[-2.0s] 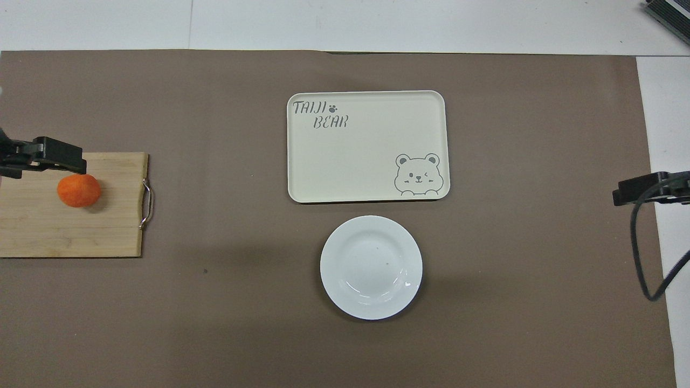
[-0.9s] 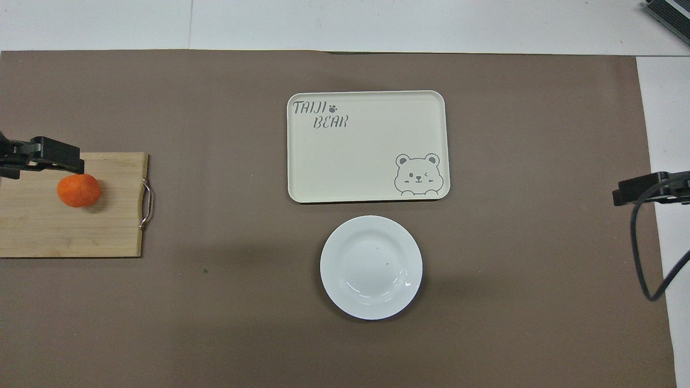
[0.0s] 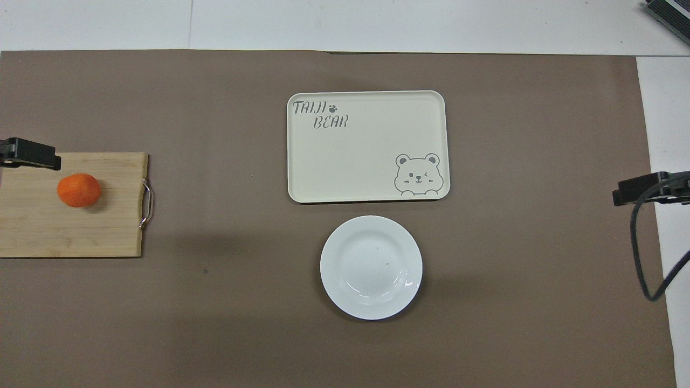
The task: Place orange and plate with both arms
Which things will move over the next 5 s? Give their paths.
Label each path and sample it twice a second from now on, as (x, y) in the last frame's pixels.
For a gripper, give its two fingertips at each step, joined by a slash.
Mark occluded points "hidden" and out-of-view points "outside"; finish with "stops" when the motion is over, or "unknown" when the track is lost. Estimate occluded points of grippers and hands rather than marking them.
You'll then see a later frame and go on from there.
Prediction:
orange: (79, 191) (79, 191) (79, 191) (79, 191) (74, 188) (65, 181) (59, 171) (72, 172) (183, 195) (265, 223) (293, 235)
robot's left gripper: (43, 160)/outside (39, 164)/outside (68, 171)/(23, 170) (86, 182)/(45, 182) (95, 186)/(65, 186) (85, 175)/(53, 174) (87, 163)/(51, 163) (153, 166)/(115, 170) (233, 189)/(194, 189) (297, 218)/(262, 217) (358, 245)/(325, 247)

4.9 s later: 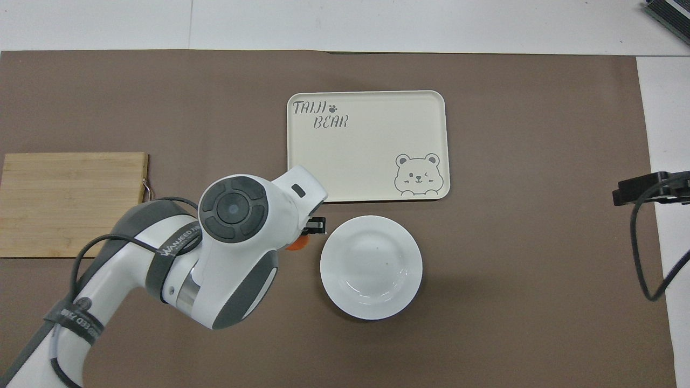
orange: (293, 235) hidden hidden (375, 269) stops
robot's left gripper: (342, 240)/(308, 240) (384, 261)/(353, 263) (394, 247)/(353, 253) (361, 210)/(316, 221) (292, 170)/(243, 177) (220, 149)/(169, 153) (145, 141)/(92, 139) (78, 149)/(21, 148) (111, 160)/(48, 160) (94, 161)/(32, 161) (93, 172)/(32, 172)
robot's right gripper: (682, 198)/(619, 198) (682, 198)/(619, 198) (682, 198)/(619, 198) (682, 198)/(619, 198) (682, 198)/(619, 198) (682, 198)/(619, 198) (682, 199)/(620, 199) (574, 216)/(530, 220) (486, 228)/(456, 227) (452, 242)/(433, 246) (429, 255)/(415, 259)

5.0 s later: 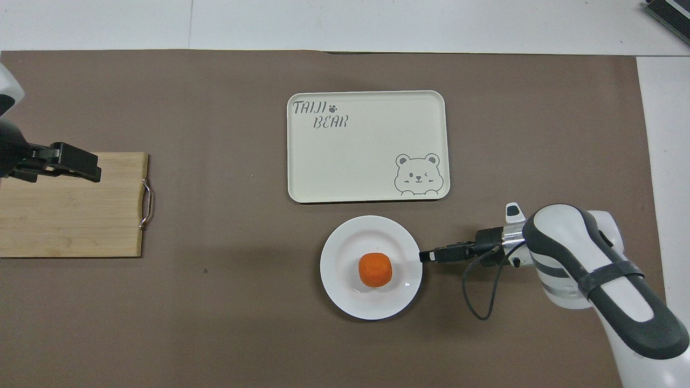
orange: (375, 269) (375, 269) (375, 266) (378, 254) (379, 199) (376, 138) (372, 137) (362, 140) (348, 137) stops
white round plate: (371, 267) (371, 267) (372, 264) (375, 251) (376, 197) (375, 136) (372, 136) (369, 143) stops
robot's right gripper: (428, 256)/(414, 259) (417, 264)/(403, 267) (408, 266)/(406, 267) (414, 252)/(413, 252) (415, 200)/(414, 200) (411, 154)/(411, 153) (405, 155)/(404, 154) (403, 161)/(399, 155) (415, 161)/(403, 143) (457, 157)/(433, 147) (536, 179)/(496, 181)

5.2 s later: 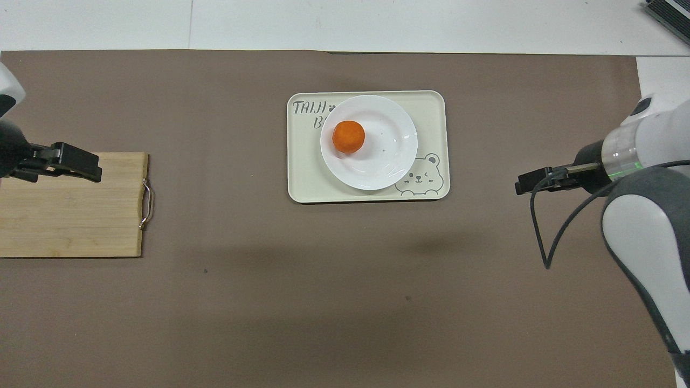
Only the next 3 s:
robot's right gripper: (564, 184)/(520, 188) (628, 200)/(577, 201) outside/(633, 201) outside/(645, 196) (689, 196)/(625, 196) (683, 196)/(619, 195) (683, 196)/(619, 195)

